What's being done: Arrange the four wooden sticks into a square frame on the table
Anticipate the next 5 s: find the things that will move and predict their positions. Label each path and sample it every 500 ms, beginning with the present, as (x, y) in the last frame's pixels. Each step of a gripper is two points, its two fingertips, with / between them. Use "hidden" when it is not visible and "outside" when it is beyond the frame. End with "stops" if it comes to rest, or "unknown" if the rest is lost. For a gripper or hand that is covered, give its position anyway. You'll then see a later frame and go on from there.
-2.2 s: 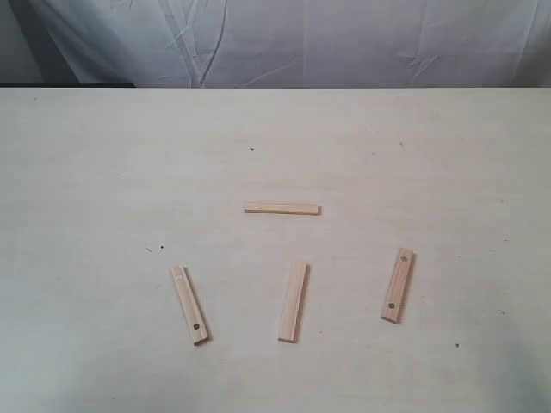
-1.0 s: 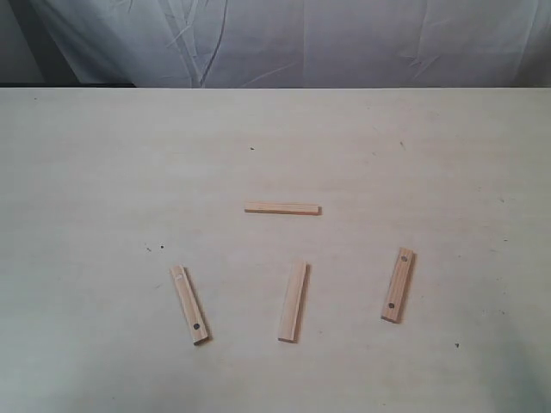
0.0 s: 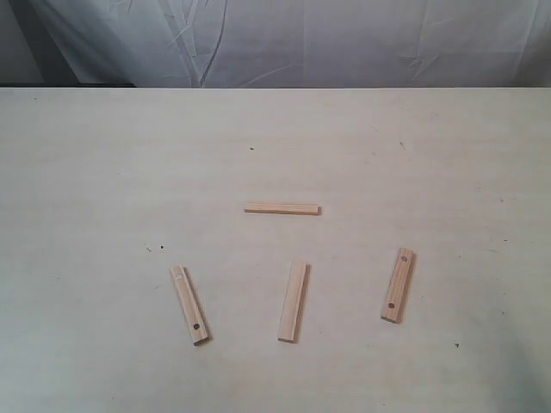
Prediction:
plain wooden stick: (293, 302) (293, 302) (293, 302) (293, 302) (293, 302) (291, 298) (287, 287) (287, 287) (285, 286) (281, 283) (262, 218)
robot's left gripper: outside outside (139, 197)/(140, 197) (276, 268)/(277, 268) (280, 301)/(313, 309) (280, 297)/(301, 305) (290, 261)/(291, 262) (285, 259)/(286, 259) (271, 276)/(299, 291) (271, 287)/(287, 295) (256, 206)/(273, 207)

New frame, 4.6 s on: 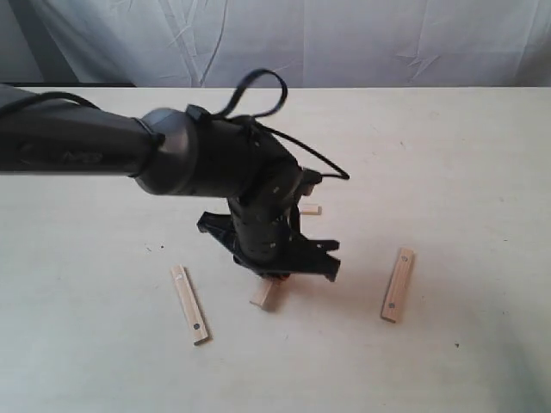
plain wooden stick: (275, 269) (258, 206) (255, 222) stops
robot's left gripper: (267, 276)/(283, 283) (254, 208)/(270, 208) (250, 225)/(266, 226) (246, 224)/(271, 225) (227, 192)/(228, 193) (154, 183)/(154, 183) (85, 206)/(86, 206) (68, 233)/(69, 233) (71, 228)/(71, 228) stops
robot's right gripper: outside outside outside outside outside outside outside outside outside (541, 209)/(542, 209) (401, 251)/(409, 254)

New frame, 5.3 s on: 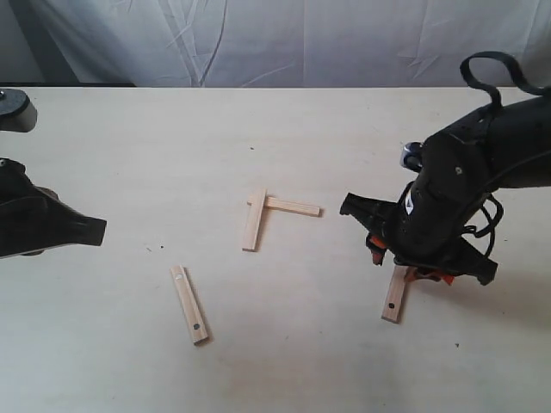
wooden stick with two dots: (398, 285) (398, 285) (375, 245) (313, 198) (301, 221) (305, 229) stops
wooden stick with two dots: (189, 305) (189, 305) (189, 305) (189, 305) (189, 305) (189, 305) (189, 305) (189, 305) (189, 305) (229, 258) (267, 221)
robot's left gripper: (74, 229)/(74, 229) (74, 229)/(75, 229) (74, 229)/(75, 229) (78, 223)/(79, 223) (78, 223)/(79, 223) (78, 223)/(79, 223) (21, 209)/(22, 209) (10, 205)/(11, 205) (14, 191)/(14, 191) (11, 190)/(12, 190) (11, 185)/(11, 185)
robot's right gripper: (377, 262)/(411, 278) (381, 283)/(411, 297) (365, 249)/(382, 256) (301, 202)/(317, 207) (293, 228)/(308, 232) (288, 220)/(317, 226) (230, 246)/(264, 242) (172, 300)/(206, 286) (166, 314)/(199, 298) (212, 245)/(228, 235) (259, 229)/(265, 215)

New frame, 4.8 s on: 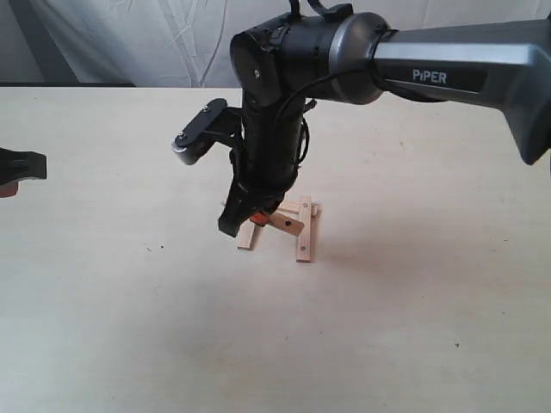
wooden stick with two dots: (263, 216) (273, 230) (273, 238) (274, 244) stops
robot's left gripper: (11, 187)/(12, 187) (11, 184)/(12, 184) (11, 183)/(12, 183) (11, 183)/(12, 183) (20, 190)/(20, 190) (53, 207)/(53, 207) (14, 197)/(15, 197) outside stops
robot's right gripper: (256, 223)/(264, 210) (271, 238)/(275, 223) (271, 244)/(274, 229) (266, 233)/(275, 215) (317, 206)/(317, 206) (447, 188)/(447, 188) (540, 155)/(540, 155) outside outside outside outside

